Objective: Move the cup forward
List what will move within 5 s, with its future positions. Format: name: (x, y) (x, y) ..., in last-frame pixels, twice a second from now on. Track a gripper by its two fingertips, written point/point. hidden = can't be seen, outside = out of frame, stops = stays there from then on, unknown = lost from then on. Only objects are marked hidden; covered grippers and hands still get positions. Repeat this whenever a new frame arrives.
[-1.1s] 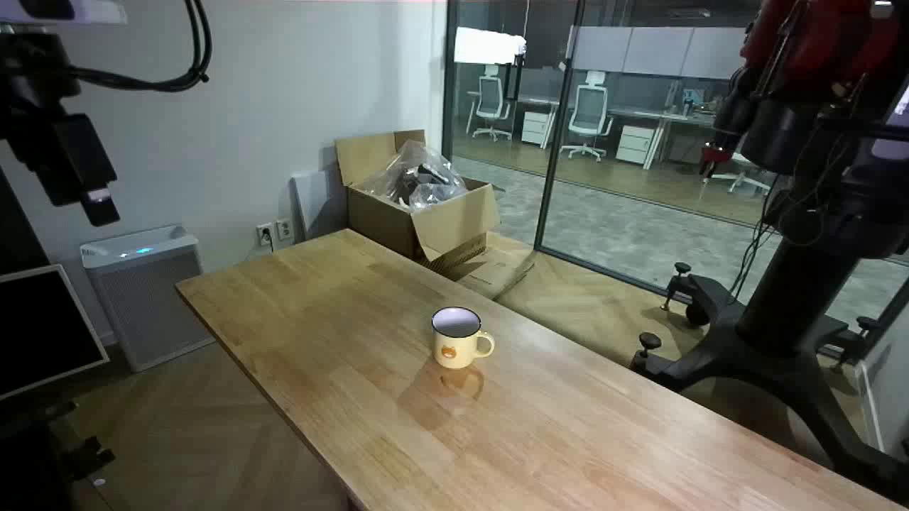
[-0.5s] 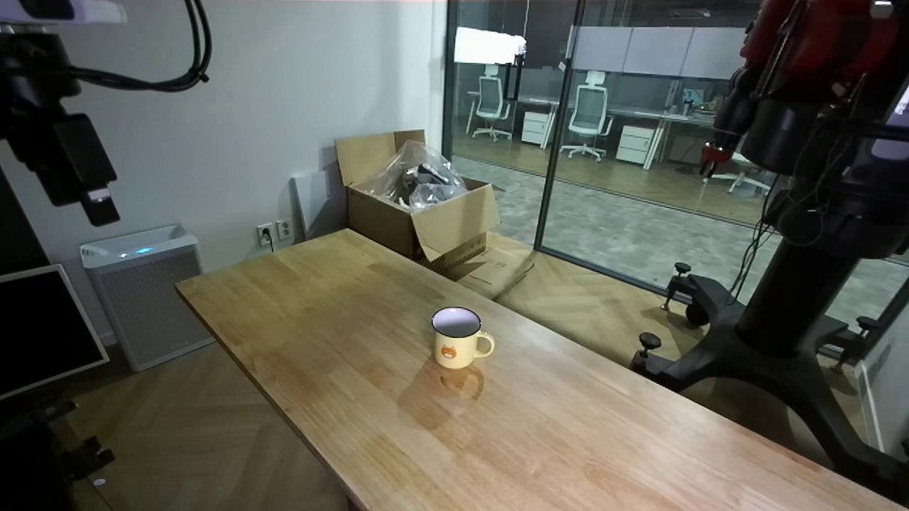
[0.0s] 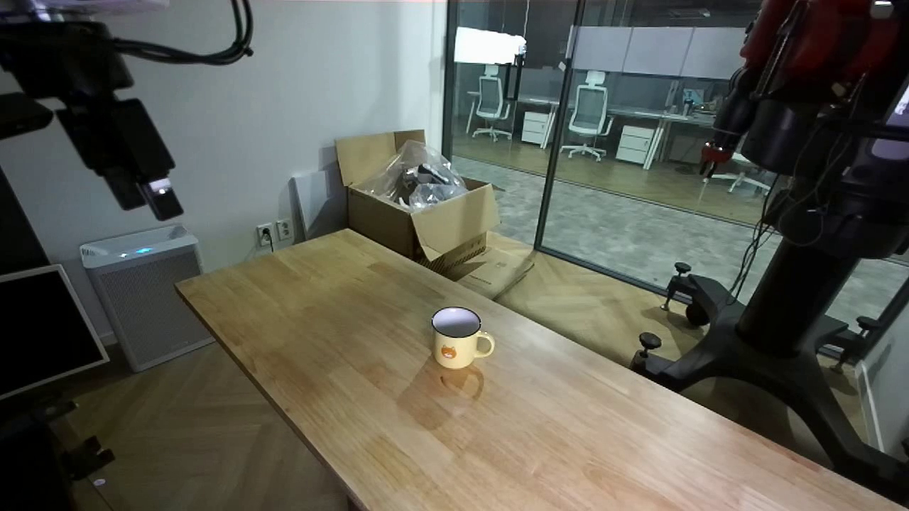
gripper: (167, 213)/(132, 204) (351, 208)/(314, 206) (378, 233)/(343, 221) (509, 319)/(442, 277) (525, 355)/(469, 309) (532, 365)/(476, 320) (555, 353)/(502, 326) (522, 325)/(478, 306) (510, 321)/(466, 305) (489, 327)/(447, 313) (496, 346)/(454, 330)

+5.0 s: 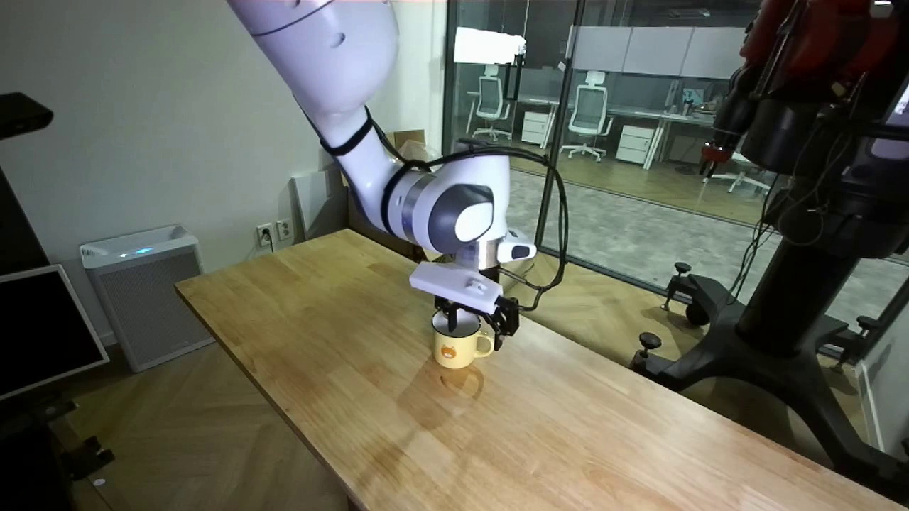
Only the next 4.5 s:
yellow mug: (459, 338) (456, 337) (453, 337) (449, 336) (443, 336) (418, 340) (393, 344) (371, 349) (363, 354) (362, 355)
gripper: (496, 346)/(454, 330) (492, 356)/(462, 344) (479, 347)/(470, 344) (475, 330)/(470, 329) (467, 327)/(463, 325) (442, 340)/(439, 338) (420, 348)/(417, 346) (376, 354)/(374, 351) (370, 362)/(368, 358) (369, 369)/(360, 350)

